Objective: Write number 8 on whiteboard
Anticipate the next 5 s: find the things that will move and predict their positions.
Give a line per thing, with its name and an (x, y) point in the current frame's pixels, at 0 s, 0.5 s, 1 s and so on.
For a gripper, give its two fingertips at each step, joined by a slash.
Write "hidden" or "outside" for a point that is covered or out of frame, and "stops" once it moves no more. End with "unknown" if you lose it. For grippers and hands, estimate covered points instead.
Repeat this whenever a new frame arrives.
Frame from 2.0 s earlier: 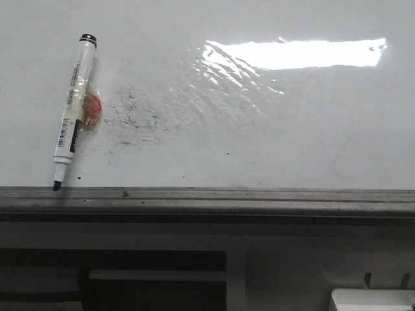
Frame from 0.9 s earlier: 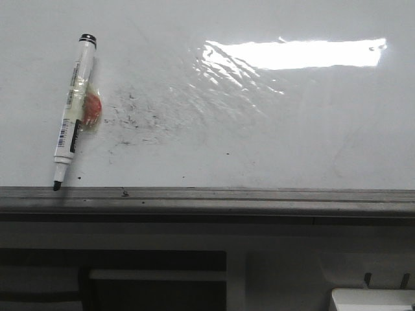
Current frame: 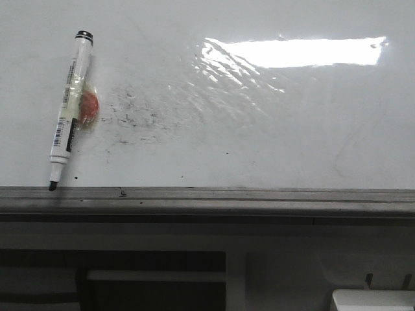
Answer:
white marker with red magnet: (73, 108) (73, 108) (74, 108) (74, 108) (75, 108) (75, 107) (77, 107) (72, 109) (204, 104) (204, 18) (193, 14)
left gripper: outside outside outside (37, 104)/(6, 119) (47, 115)/(16, 129) (63, 134)/(31, 142) (71, 147)/(42, 145) (75, 163)/(47, 155) (171, 209)/(150, 178) (186, 115)/(171, 89) (175, 124)/(167, 94)

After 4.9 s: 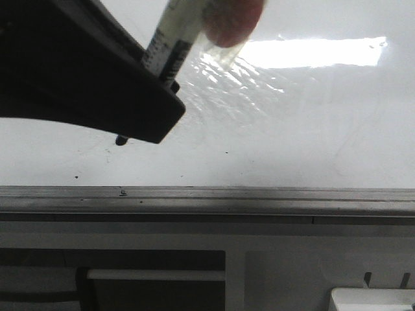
white marker with red magnet: (191, 13) (198, 16) (198, 2) (268, 2) (338, 2) (357, 14) (363, 12) (339, 51) (360, 53) (371, 48) (366, 29)
left gripper: (173, 124)/(165, 94) (183, 124)/(173, 95) outside outside outside outside outside outside outside outside outside
right gripper: outside (150, 26)/(185, 36) outside outside outside (331, 36)/(349, 36) (340, 32)/(357, 32) (311, 73)/(329, 73) (334, 72)/(351, 72) (347, 65)/(363, 64) (343, 48)/(359, 47)

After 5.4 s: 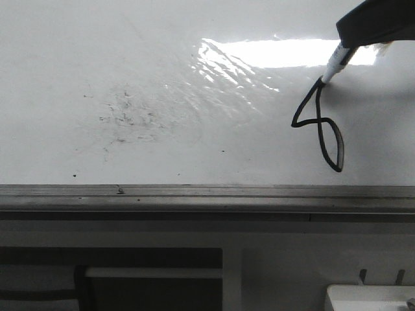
white marker with red magnet: (363, 14) (331, 5) (305, 3) (254, 13) (213, 15) (194, 14) (177, 17) (160, 21) (173, 36) (198, 56) (220, 74)
left gripper: outside outside (89, 76)/(99, 29) (142, 115)/(146, 66) (177, 135)/(176, 97) (172, 124)/(166, 100) (166, 114)/(153, 98) (159, 103)/(139, 97) (180, 106)/(157, 108) (211, 112)/(185, 123) (235, 117)/(207, 135)
right gripper: (340, 35)/(357, 34) (314, 12)/(332, 9) outside (200, 38)/(224, 42) (177, 36)/(206, 40) outside outside outside outside outside outside

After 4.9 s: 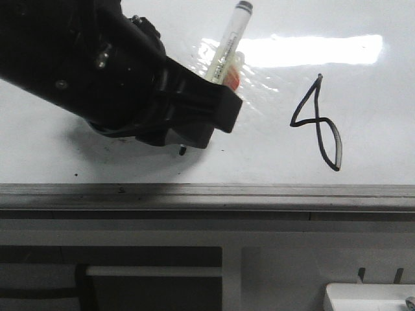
white marker with red magnet: (219, 73) (221, 79) (223, 86) (224, 89) (225, 89) (229, 89) (229, 89) (229, 89) (227, 89) (224, 89) (222, 89)

